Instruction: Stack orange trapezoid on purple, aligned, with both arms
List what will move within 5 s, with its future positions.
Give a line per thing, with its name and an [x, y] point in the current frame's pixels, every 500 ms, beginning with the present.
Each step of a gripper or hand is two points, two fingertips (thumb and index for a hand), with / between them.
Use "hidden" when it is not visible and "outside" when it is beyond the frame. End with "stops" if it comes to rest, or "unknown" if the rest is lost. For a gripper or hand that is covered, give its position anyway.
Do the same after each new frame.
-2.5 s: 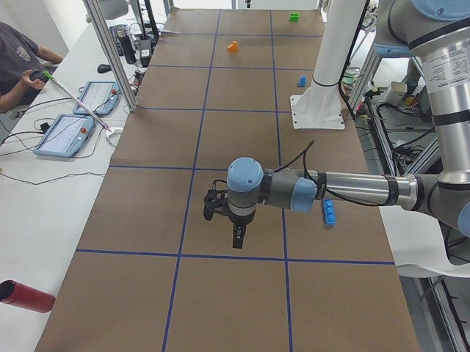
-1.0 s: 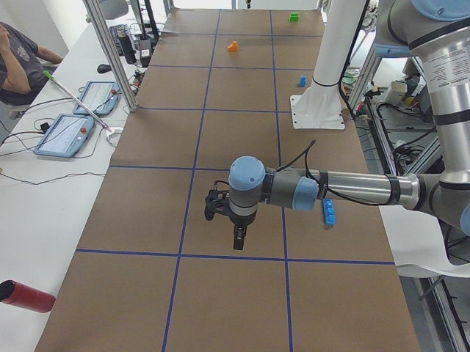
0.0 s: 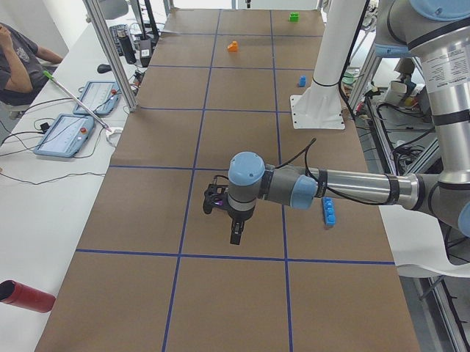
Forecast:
purple trapezoid block: [222, 204] [222, 204] [222, 204] [222, 204] [222, 204] [222, 203] [221, 194] [221, 179] [227, 134] [233, 114] [234, 109]
person's hand: [5, 29]/[0, 26] [19, 45]/[20, 46] [33, 61]/[39, 67] [48, 77]/[59, 88] [48, 76]/[59, 84] stops
robot's left gripper: [235, 240]/[240, 216] [233, 230]/[240, 208] [233, 208]/[239, 189] [230, 208]/[236, 190] [228, 209]/[233, 192] [226, 211]/[232, 195] [229, 208]/[231, 202] [227, 186]/[228, 179] [234, 138]/[235, 132] [239, 113]/[240, 109] [241, 110]/[242, 106]

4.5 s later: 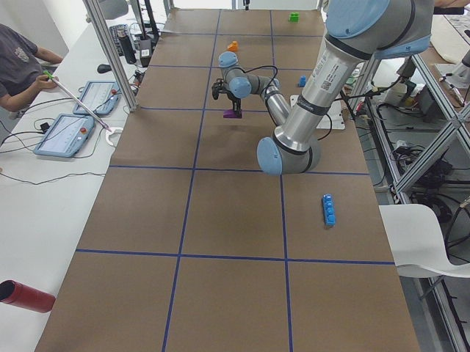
robot's left gripper: [239, 113]/[240, 108] [241, 110]/[242, 106] [241, 108]/[241, 104] [241, 109]/[241, 105] [240, 110]/[241, 102] [235, 106]/[236, 95] [234, 106]/[235, 95] [234, 105]/[235, 94] [235, 105]/[235, 94] [234, 105]/[234, 94] [233, 113]/[234, 101]
robot's right gripper: [246, 9]/[244, 5] [246, 9]/[244, 5] [246, 9]/[244, 5] [246, 9]/[244, 5] [246, 10]/[244, 6] [243, 18]/[241, 14] [235, 36]/[234, 30] [233, 44]/[233, 38] [232, 49]/[232, 45] [231, 48]/[231, 46] [227, 66]/[227, 64]

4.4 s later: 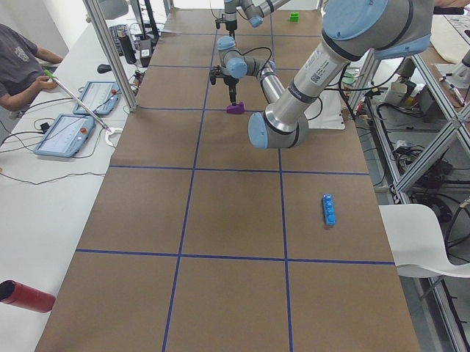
robot's left gripper: [234, 105]/[235, 94] [233, 110]/[234, 98] [232, 128]/[235, 115] [233, 139]/[237, 126] stops
robot's right gripper: [232, 48]/[232, 46] [227, 60]/[227, 58] [228, 80]/[229, 78] [232, 95]/[233, 92] [235, 100]/[236, 97] [237, 102]/[238, 98] [237, 101]/[238, 98] [238, 102]/[238, 98] stops

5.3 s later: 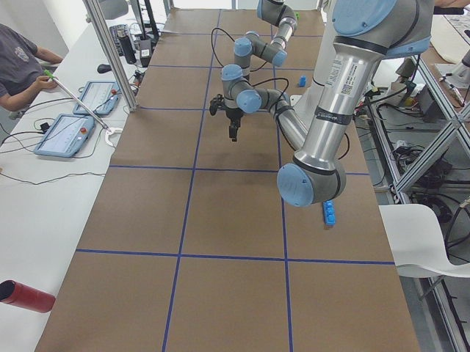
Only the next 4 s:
robot's left gripper: [235, 141]/[238, 128] [235, 140]/[238, 127] [233, 140]/[237, 127] [223, 152]/[229, 138] [206, 182]/[216, 164] [200, 222]/[210, 200] [202, 248]/[209, 224] [202, 250]/[209, 226] [204, 253]/[210, 228]
robot's right gripper: [240, 106]/[240, 100] [240, 106]/[239, 96] [236, 89]/[237, 80] [231, 67]/[233, 59] [227, 43]/[227, 36] [229, 19]/[228, 13] [233, 8]/[232, 2] stops

